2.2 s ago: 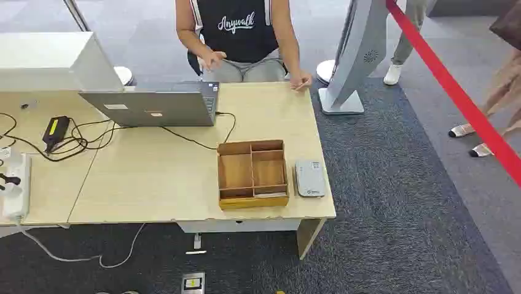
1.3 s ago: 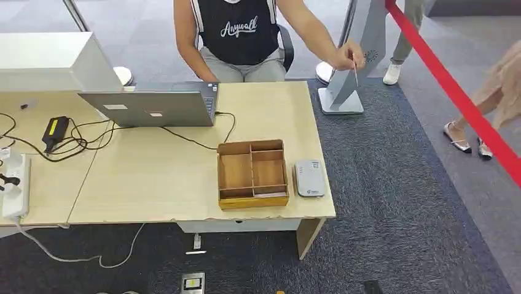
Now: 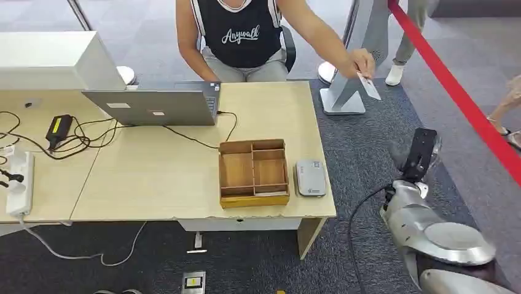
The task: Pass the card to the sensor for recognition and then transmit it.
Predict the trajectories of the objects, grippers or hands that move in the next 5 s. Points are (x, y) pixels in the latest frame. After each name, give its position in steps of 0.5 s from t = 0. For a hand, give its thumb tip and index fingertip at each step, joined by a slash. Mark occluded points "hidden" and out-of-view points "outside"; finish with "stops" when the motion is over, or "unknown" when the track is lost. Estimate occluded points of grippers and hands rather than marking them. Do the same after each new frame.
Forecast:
white ID card: (369, 87) (352, 73) (341, 64) (318, 77) (310, 85) (308, 84) (308, 80) (308, 78) (311, 97) (315, 127) (316, 147)
five-fingered robot hand: (390, 145)/(423, 135) (435, 108)/(477, 94) (352, 90)/(382, 41) (321, 91)/(340, 44) (307, 96)/(320, 38) (303, 89)/(314, 47) (301, 80)/(309, 60) (300, 78)/(305, 66) (303, 98)/(309, 86) (307, 128)/(314, 115) (308, 148)/(316, 136)
human hand on the left: (221, 82)/(216, 89) (213, 80)/(209, 87) (221, 80)/(216, 86) (221, 80)/(216, 86) (221, 80)/(216, 86) (221, 80)/(216, 86) (221, 80)/(216, 86) (221, 80)/(216, 86) (224, 79)/(219, 85) (245, 76)/(242, 85) (275, 76)/(275, 91)
human hand on the right: (357, 75)/(366, 76) (340, 67)/(350, 66) (331, 59)/(340, 57) (311, 66)/(320, 67) (302, 77)/(311, 77) (299, 76)/(308, 75) (297, 72)/(307, 71) (289, 73)/(298, 75) (280, 70)/(285, 76) (274, 66)/(276, 74) (272, 68)/(276, 76)

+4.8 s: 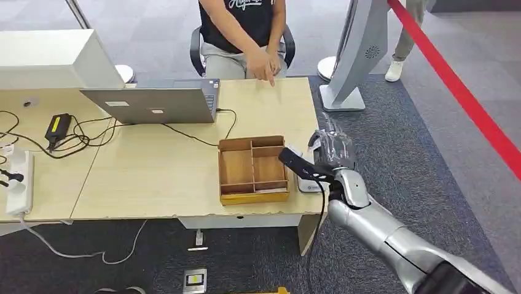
white ID card: (317, 143) (316, 152) (315, 157) (319, 167) (322, 173) (324, 176) (324, 172) (323, 144) (310, 123) (293, 103) (276, 83)
five-fingered robot hand: (309, 145)/(317, 132) (307, 153)/(314, 141) (306, 158)/(313, 147) (311, 169)/(319, 158) (314, 175)/(322, 164) (316, 177)/(325, 167) (316, 172)/(325, 163) (315, 144)/(323, 134) (300, 123)/(308, 112) (283, 105)/(289, 92) (266, 86)/(271, 72)
human hand on the left: (272, 72)/(273, 85) (280, 81)/(279, 99) (283, 94)/(285, 114) (278, 87)/(281, 106) (277, 82)/(280, 98) (279, 76)/(276, 85) (247, 75)/(243, 82) (232, 78)/(226, 83) (229, 78)/(222, 84) stops
human hand on the right: (271, 67)/(274, 75) (273, 69)/(278, 78) (273, 65)/(278, 73) (272, 65)/(276, 73) (270, 66)/(276, 73) (268, 68)/(275, 77) (263, 70)/(269, 76) (263, 70)/(268, 76) (265, 67)/(271, 73) (267, 63)/(275, 69) (269, 58)/(278, 65)

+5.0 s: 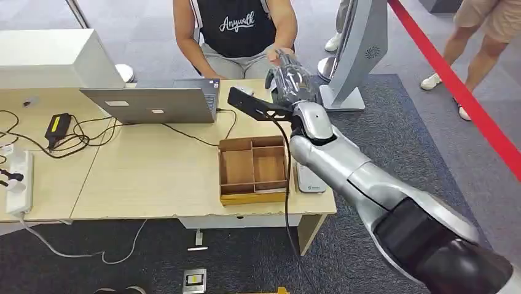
white ID card: (276, 83) hidden hidden hidden hidden (310, 79) (306, 90) stops
five-fingered robot hand: (266, 86)/(271, 72) (259, 77)/(256, 59) (259, 76)/(255, 57) (259, 83)/(256, 56) (255, 90)/(255, 50) (249, 89)/(250, 46) (235, 99)/(241, 70) (246, 154)/(260, 108) (251, 188)/(261, 132) (254, 196)/(257, 143) (259, 203)/(259, 152)
human hand on the right: (269, 58)/(278, 65) (265, 60)/(274, 66) (260, 58)/(270, 66) (262, 58)/(272, 65) (280, 61)/(289, 66) (309, 73)/(317, 73) (308, 82)/(315, 82) (304, 76)/(309, 79) (290, 63)/(294, 67) (284, 64)/(288, 68) (282, 64)/(286, 68)

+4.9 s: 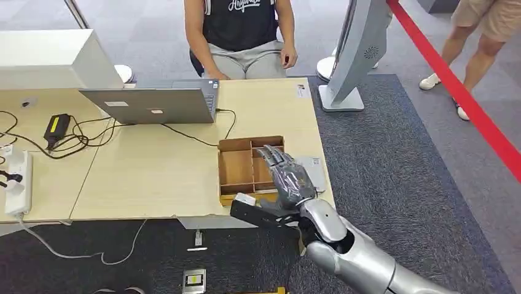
five-fingered robot hand: (258, 201)/(258, 150) (265, 210)/(263, 161) (265, 217)/(262, 169) (264, 214)/(262, 166) (262, 204)/(261, 157) (260, 206)/(258, 160) (260, 208)/(257, 163) (264, 209)/(261, 164) (269, 207)/(267, 163) (270, 200)/(268, 175) (266, 196)/(265, 185)
human hand on the left: (230, 78)/(223, 84) (230, 78)/(223, 84) (228, 78)/(221, 84) (228, 78)/(221, 84) (227, 79)/(221, 84) (222, 79)/(216, 85) stops
human hand on the right: (282, 63)/(286, 67) (282, 64)/(286, 68) (282, 67)/(286, 71) (272, 67)/(277, 73) (243, 72)/(253, 83) (251, 78)/(258, 88) (256, 73)/(260, 83) (259, 73)/(263, 80) (261, 84)/(266, 89) stops

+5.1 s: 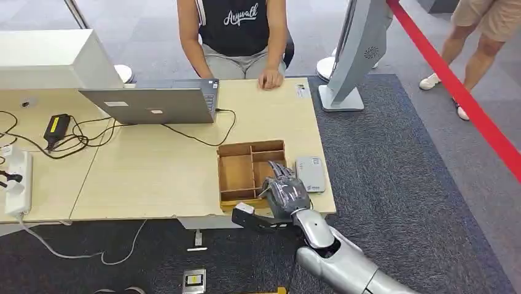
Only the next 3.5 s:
five-fingered robot hand: (265, 197)/(265, 186) (264, 196)/(262, 186) (264, 182)/(263, 172) (270, 136)/(272, 125) (266, 111)/(269, 99) (249, 84)/(251, 71) (233, 68)/(230, 51) (234, 82)/(230, 63)
human hand on the right: (260, 84)/(265, 89) (260, 84)/(265, 89) (260, 84)/(265, 89) (264, 53)/(271, 58) (262, 45)/(271, 55) (261, 54)/(269, 63) (255, 55)/(264, 64) (247, 59)/(256, 68)

